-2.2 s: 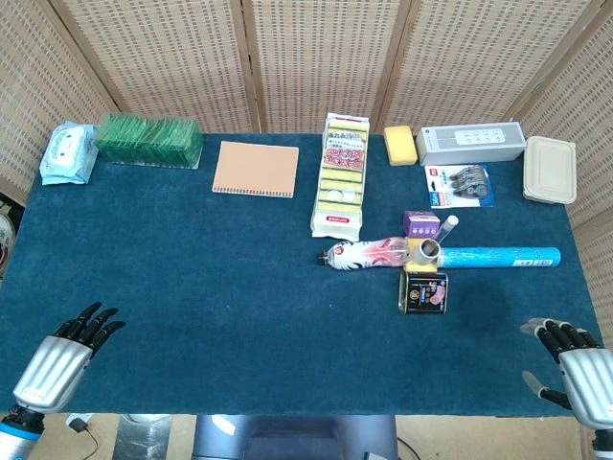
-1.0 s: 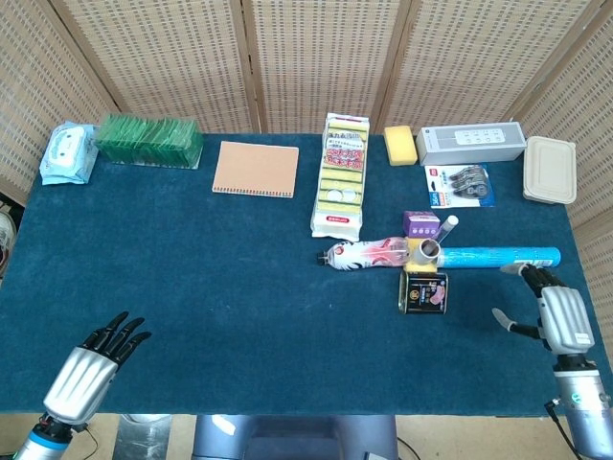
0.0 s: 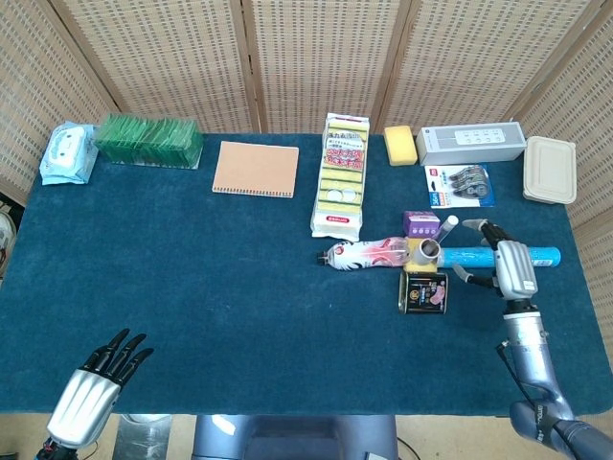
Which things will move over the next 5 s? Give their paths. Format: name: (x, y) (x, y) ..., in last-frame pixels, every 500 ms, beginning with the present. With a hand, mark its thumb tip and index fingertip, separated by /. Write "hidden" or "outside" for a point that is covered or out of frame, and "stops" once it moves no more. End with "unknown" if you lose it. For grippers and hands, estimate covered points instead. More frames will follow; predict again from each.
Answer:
clear test tube with white cap: (438, 238) (438, 238) (438, 238) (437, 238) (435, 244) (433, 248) stops
right robot hand: (454, 265)/(463, 222) (446, 260)/(455, 220) (436, 259)/(443, 222) (431, 256)/(440, 226) (426, 256)/(434, 232) (423, 254)/(429, 236) (421, 252)/(429, 239) (420, 250)/(429, 240) (418, 247)/(427, 241) (416, 244)/(426, 241) (417, 240)/(428, 238)

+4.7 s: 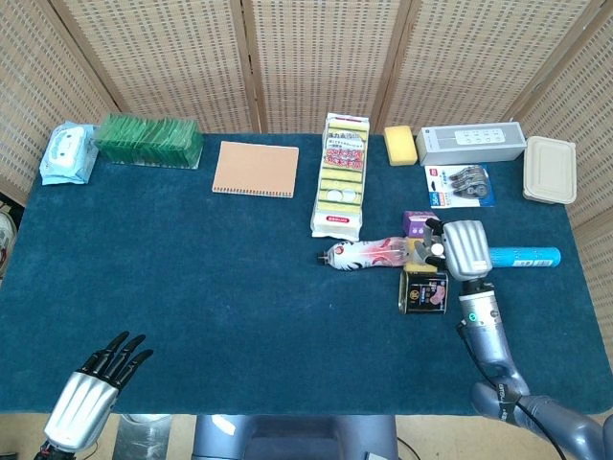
clear test tube with white cap: (429, 252) (435, 249) (452, 249) (479, 254) (505, 274) (505, 295) (503, 298) (502, 303) (499, 308) (488, 309) (491, 318)
right robot hand: (416, 242)/(426, 241) (421, 239)/(432, 237) (436, 237)/(449, 236) (460, 243)/(474, 242) (483, 266)/(499, 264) (481, 286)/(498, 284) (477, 288)/(494, 286) (479, 294)/(496, 293) (480, 297)/(495, 297) (471, 300)/(484, 298) (469, 307)/(481, 305)

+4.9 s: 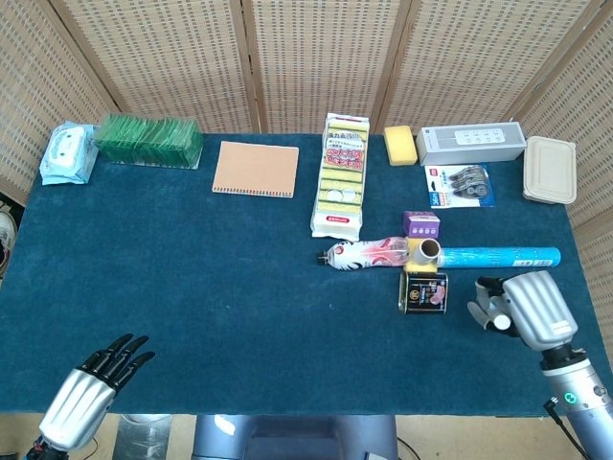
clear test tube with white cap: (491, 316) (487, 324) (490, 325) (490, 312) (473, 287) (452, 260) (445, 242) (443, 239) (438, 240) (436, 240) (433, 242)
left robot hand: (124, 371)/(155, 354) (123, 373)/(154, 356) (124, 373)/(156, 355) (124, 375)/(155, 357) (134, 373)/(166, 356) (143, 376)/(175, 360) (148, 381)/(179, 365) stops
right robot hand: (469, 305)/(482, 303) (466, 315)/(479, 312) (471, 319)/(485, 316) (470, 305)/(484, 302) (451, 279)/(466, 276) (431, 252)/(446, 249) (429, 234)/(443, 230) (428, 231)/(443, 227) (425, 232)/(439, 228) (423, 233)/(436, 229) (419, 237)/(431, 233)

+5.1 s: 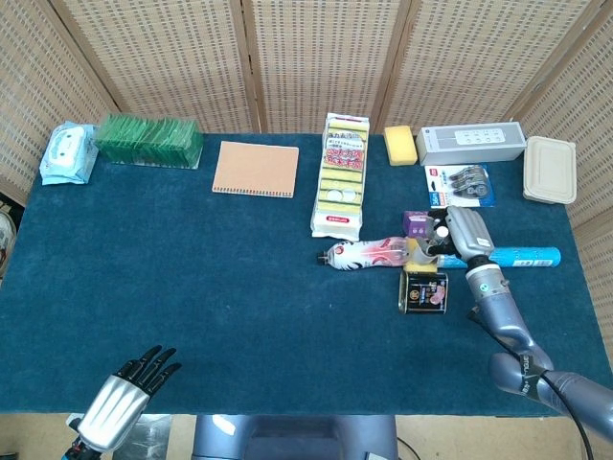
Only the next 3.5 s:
left robot hand: (149, 380)/(182, 364) (150, 380)/(183, 364) (149, 380)/(182, 364) (149, 381)/(182, 365) (149, 382)/(181, 366) (148, 382)/(180, 366) (142, 380)/(174, 363) (128, 374)/(159, 356)
right robot hand: (418, 238)/(429, 234) (415, 241)/(426, 236) (413, 246)/(417, 230) (416, 252)/(414, 219) (426, 255)/(422, 214) (445, 253)/(441, 208) (476, 268)/(474, 222) (509, 329)/(510, 278)

